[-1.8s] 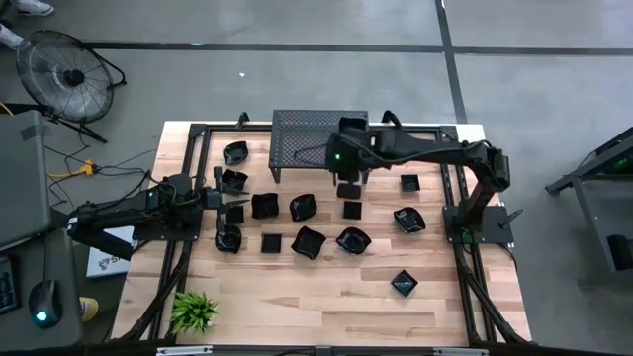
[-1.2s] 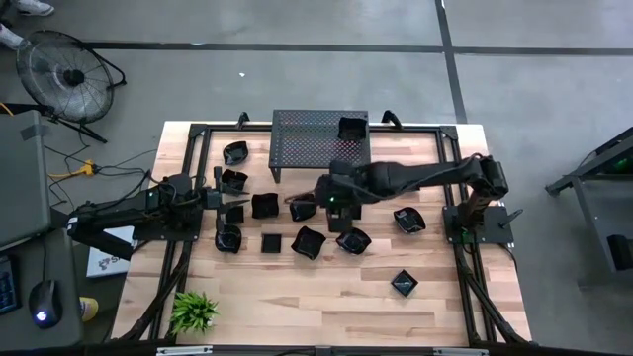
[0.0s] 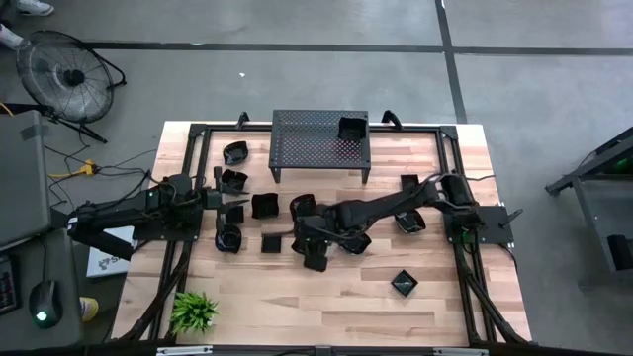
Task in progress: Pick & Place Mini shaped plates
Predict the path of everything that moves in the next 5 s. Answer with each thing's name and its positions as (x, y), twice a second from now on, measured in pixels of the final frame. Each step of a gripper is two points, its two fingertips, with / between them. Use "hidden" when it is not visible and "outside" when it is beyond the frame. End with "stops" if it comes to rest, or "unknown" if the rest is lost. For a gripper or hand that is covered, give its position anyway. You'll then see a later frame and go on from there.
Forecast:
robot's right gripper: (310, 247)/(311, 241) (303, 258)/(304, 252) (305, 256)/(306, 250) (305, 258)/(307, 252) (305, 261)/(306, 255) (305, 261)/(306, 257) (306, 260)/(306, 259) (312, 255)/(312, 255) (327, 232)/(327, 232) (341, 191)/(341, 191) (350, 155)/(350, 155)

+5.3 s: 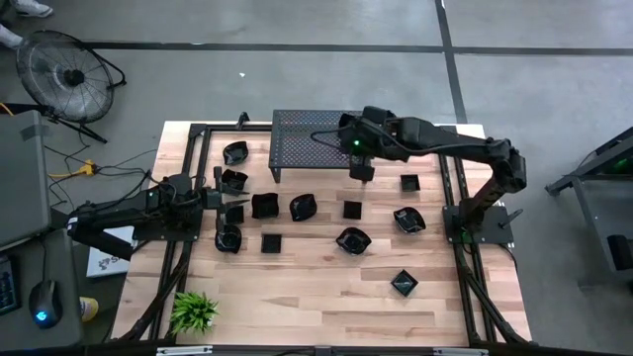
robot's right gripper: (354, 143)/(354, 143) (360, 132)/(360, 132) (356, 134)/(356, 133) (354, 137)/(354, 137) (355, 136)/(355, 135) (352, 138)/(352, 137) (354, 134)/(354, 134) (357, 139)/(357, 139) (355, 138)/(355, 136) (353, 142)/(355, 134) (350, 137)/(352, 128)

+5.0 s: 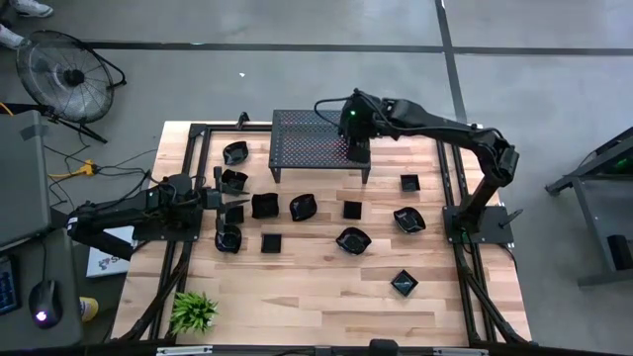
robot's right gripper: (350, 137)/(352, 128) (357, 149)/(359, 138) (372, 170)/(374, 159) (371, 187)/(374, 176) (390, 202)/(393, 192) (405, 202)/(407, 193) (395, 192)/(403, 186) (400, 186)/(408, 182) stops

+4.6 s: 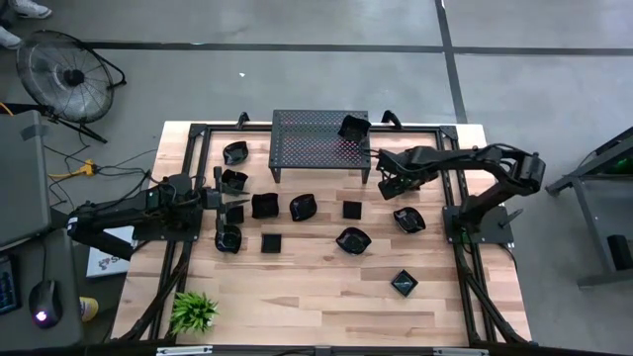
black square mini plate: (409, 183) (409, 183) (409, 183) (410, 183) (410, 183) (410, 182) (410, 182) hidden hidden (360, 198) (351, 189)
robot's right gripper: (402, 188)/(410, 184) (401, 188)/(408, 184) (400, 188)/(408, 185) (400, 189)/(408, 186) (401, 190)/(408, 186) (403, 189)/(407, 187) (404, 192)/(405, 191) (401, 197)/(402, 197) (394, 202)/(394, 202) (373, 205)/(373, 205) (351, 200)/(351, 200)

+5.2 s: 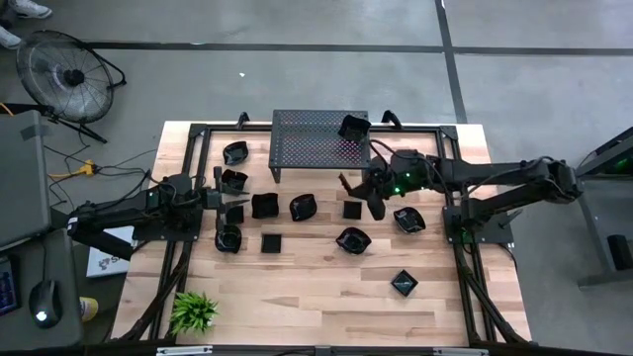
black square mini plate: (345, 184) hidden hidden hidden hidden hidden hidden (321, 143) stops
robot's right gripper: (348, 194)/(348, 193) (328, 171)/(328, 171) (321, 150)/(321, 150) (321, 143)/(321, 142) (324, 145)/(324, 145) (324, 150)/(325, 149) (325, 152)/(326, 148) (322, 151)/(324, 143) (338, 151)/(341, 140) (359, 173)/(362, 163) (370, 206)/(372, 197)

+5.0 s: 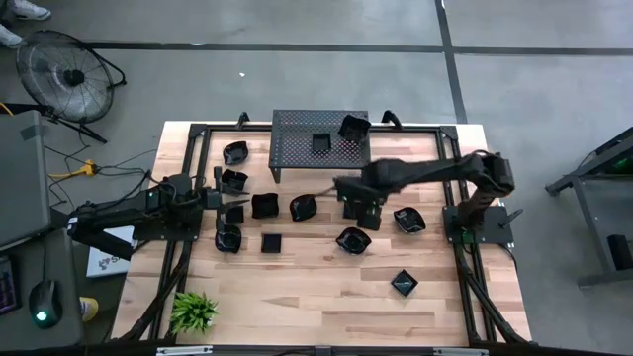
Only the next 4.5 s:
robot's right gripper: (370, 206)/(372, 197) (361, 224)/(361, 214) (359, 222)/(359, 212) (357, 221)/(357, 211) (356, 223)/(356, 213) (355, 223)/(355, 214) (355, 221)/(355, 213) (355, 220)/(355, 216) stops

